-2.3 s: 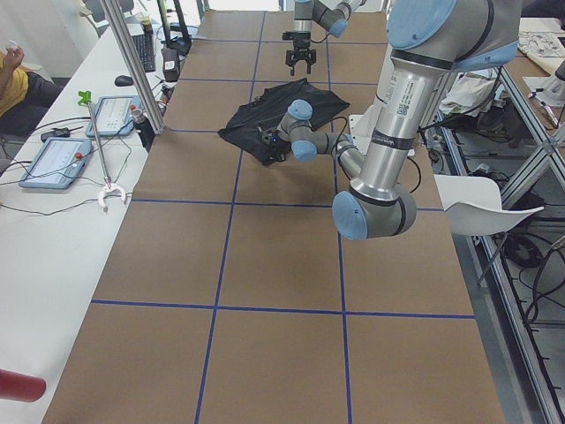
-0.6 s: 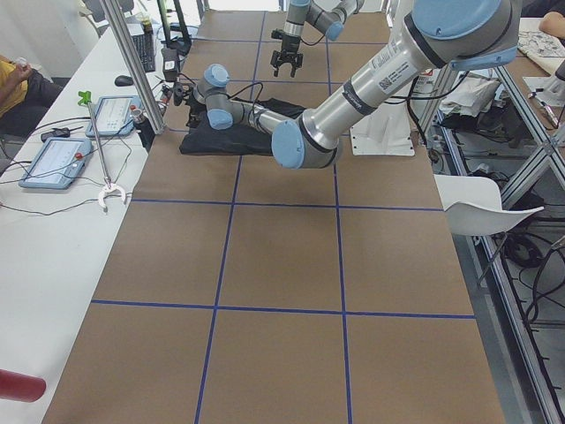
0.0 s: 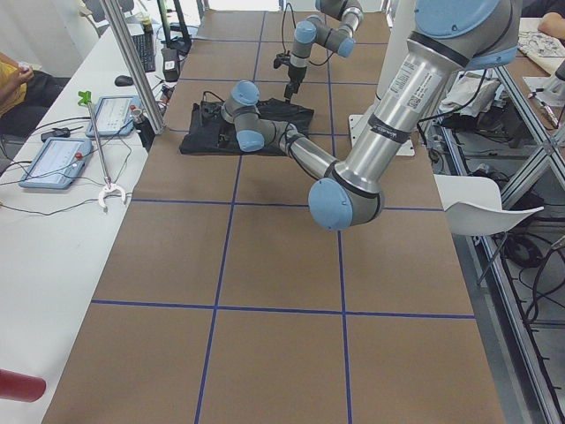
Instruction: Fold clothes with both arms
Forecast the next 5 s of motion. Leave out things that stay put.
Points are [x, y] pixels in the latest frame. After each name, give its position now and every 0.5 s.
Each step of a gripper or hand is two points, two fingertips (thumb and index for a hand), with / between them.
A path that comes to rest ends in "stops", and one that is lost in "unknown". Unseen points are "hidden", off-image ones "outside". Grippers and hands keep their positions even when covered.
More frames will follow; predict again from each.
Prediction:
black shirt: [245, 127] [245, 127] [245, 127] [249, 126] [254, 125] [258, 123] stops
human hand on the left: [25, 71]/[31, 69] [26, 68]/[33, 68] [28, 66]/[36, 67] [30, 67]/[38, 68] [33, 69]/[41, 71] [36, 72]/[43, 74] [37, 72]/[44, 74] [36, 71]/[43, 73] [36, 69]/[43, 72] [35, 68]/[42, 70] [33, 66]/[40, 66]
human hand on the right: [24, 67]/[30, 68] [26, 66]/[32, 66] [28, 65]/[34, 65] [30, 66]/[36, 67] [33, 68]/[39, 69] [36, 70]/[42, 72] [37, 69]/[43, 72] [37, 67]/[43, 70] [36, 65]/[43, 67] [36, 63]/[42, 65] [34, 60]/[40, 62]
robot's left gripper: [217, 144]/[216, 123] [225, 150]/[223, 129] [225, 152]/[223, 131] [225, 153]/[224, 132] [225, 153]/[224, 132] [226, 153]/[224, 131] [226, 153]/[224, 131] [226, 152]/[223, 131] [225, 149]/[222, 127] [224, 143]/[222, 120] [224, 140]/[223, 118]
robot's right gripper: [288, 103]/[295, 93] [301, 108]/[300, 99] [303, 113]/[301, 107] [303, 112]/[302, 110] [300, 106]/[300, 106] [314, 97]/[314, 97] [313, 96]/[313, 94] [308, 96]/[314, 86] [301, 94]/[315, 89] [299, 97]/[314, 94] [300, 98]/[314, 96]

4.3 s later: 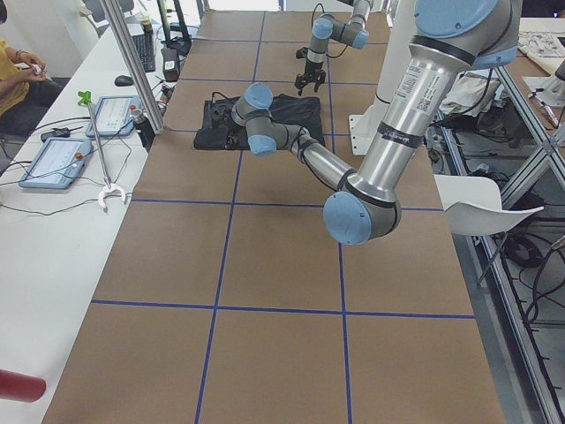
human hand on the right: [36, 64]/[43, 66] [35, 61]/[41, 64] [34, 59]/[39, 61] [33, 60]/[39, 62] [33, 60]/[39, 63] [33, 61]/[39, 64] [33, 61]/[39, 64] [33, 61]/[39, 64] [32, 60]/[39, 64] [30, 57]/[36, 59] [21, 44]/[24, 43]
robot's right gripper: [300, 94]/[315, 91] [299, 98]/[314, 96] [300, 99]/[313, 97] [301, 101]/[313, 98] [301, 102]/[314, 99] [301, 104]/[313, 101] [303, 106]/[313, 104] [306, 104]/[313, 102] stops

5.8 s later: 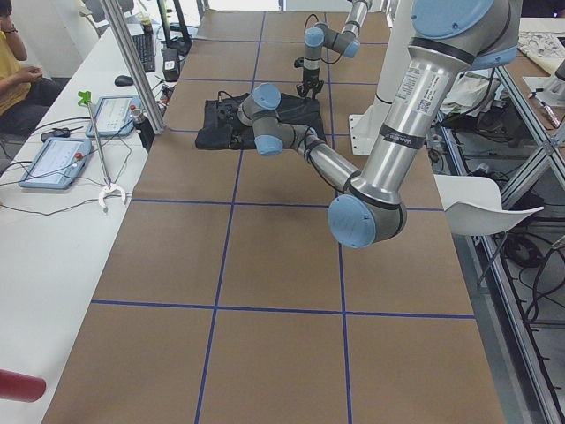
human hand on the left: [34, 68]/[41, 70] [33, 66]/[41, 66] [33, 63]/[40, 63] [32, 62]/[39, 61] [32, 68]/[39, 68] [33, 74]/[40, 74] [41, 76]/[48, 77] [51, 78]/[57, 78] [61, 81]/[67, 80] [55, 73]/[61, 73] [44, 63]/[51, 63]
human hand on the right: [5, 22]/[4, 17] [16, 34]/[17, 31] [26, 46]/[30, 46] [34, 57]/[40, 59] [32, 61]/[38, 63] [29, 64]/[36, 67] [36, 64]/[42, 67] [43, 64]/[49, 67] [50, 64]/[57, 66] [48, 61]/[54, 62] [42, 56]/[49, 56]
robot's left gripper: [228, 145]/[226, 123] [228, 146]/[227, 124] [229, 146]/[227, 124] [234, 142]/[231, 119] [264, 132]/[257, 110] [303, 142]/[292, 123] [319, 146]/[309, 129] [323, 147]/[313, 131] [325, 148]/[316, 132] [325, 149]/[316, 135] [328, 149]/[320, 136]

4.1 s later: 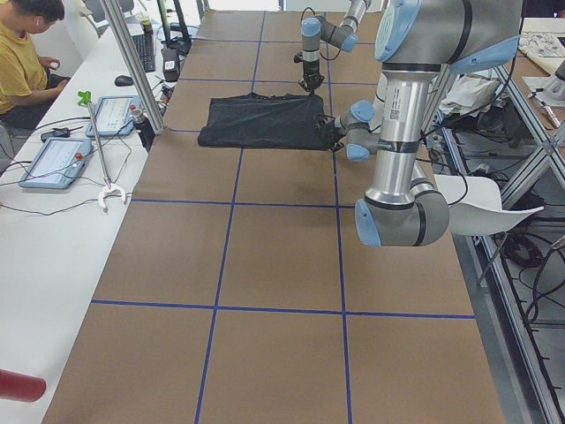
black shirt: [263, 122] [263, 122] [263, 122] [263, 122] [263, 121] [268, 119] [275, 117] [279, 115] [272, 116] [264, 116] [260, 116]
human hand on the left: [64, 81]/[69, 80] [53, 71]/[59, 70] [41, 61]/[48, 60] [28, 51]/[34, 49] [10, 42]/[14, 37] [5, 40]/[8, 34] stops
human hand on the right: [52, 64]/[58, 66] [47, 60]/[53, 60] [41, 55]/[47, 55] [31, 48]/[35, 46] [16, 39]/[16, 34] [12, 37]/[10, 31] stops
robot's left gripper: [325, 148]/[316, 133] [326, 150]/[317, 135] [328, 148]/[321, 137] [327, 147]/[321, 138] [324, 141]/[324, 141] [325, 131]/[325, 131] [328, 117]/[328, 116] [330, 105]/[330, 105] [308, 96]/[308, 95] [276, 99]/[275, 99] [241, 111]/[241, 111]
robot's right gripper: [311, 97]/[312, 97] [311, 97]/[313, 97] [312, 97]/[313, 97] [311, 97]/[312, 97] [311, 97]/[312, 96] [312, 95]/[314, 94] [320, 86]/[321, 86] [325, 76]/[326, 75] [306, 75]/[307, 75] [278, 76]/[279, 76] [249, 85]/[251, 84]

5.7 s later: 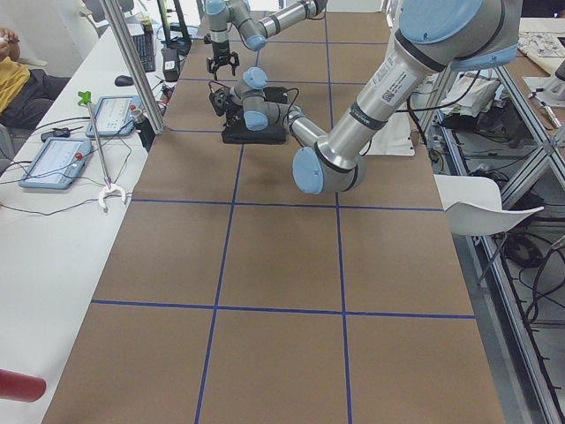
human hand on the left: [3, 40]/[8, 36] [3, 40]/[8, 36] [4, 41]/[9, 38] [5, 43]/[10, 40] [6, 45]/[11, 42] [7, 44]/[12, 42] [7, 44]/[13, 42] [8, 45]/[13, 42] [9, 45]/[14, 42] [15, 49]/[21, 47] [23, 54]/[30, 54]
human hand on the right: [11, 39]/[9, 34] [11, 39]/[9, 34] [12, 38]/[11, 33] [12, 35]/[15, 31] [13, 36]/[16, 32] [13, 44]/[12, 40] [13, 47]/[10, 42] [14, 45]/[10, 40] [14, 43]/[10, 38] [18, 46]/[18, 44] [23, 51]/[28, 53]
robot's left gripper: [224, 124]/[215, 105] [226, 130]/[221, 109] [232, 159]/[236, 137] [229, 208]/[244, 189] [228, 254]/[248, 234] [235, 270]/[256, 248] [243, 274]/[263, 250] [249, 275]/[268, 250] [243, 269]/[263, 245] [240, 267]/[260, 243] [240, 266]/[260, 242]
robot's right gripper: [217, 80]/[233, 75] [216, 69]/[231, 64] [228, 47]/[237, 40] [248, 26]/[252, 18] [270, 15]/[273, 7] [278, 13]/[279, 6] stops

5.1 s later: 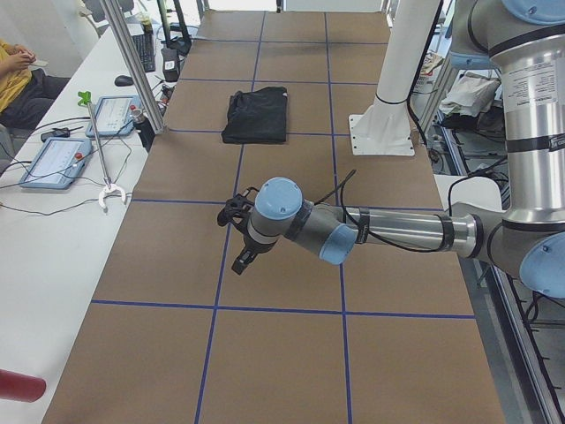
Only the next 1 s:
human hand on the left: [25, 56]/[32, 56] [43, 65]/[50, 65] [56, 72]/[63, 72]
human hand on the right: [25, 52]/[31, 55] [43, 62]/[49, 65] [56, 69]/[62, 72]

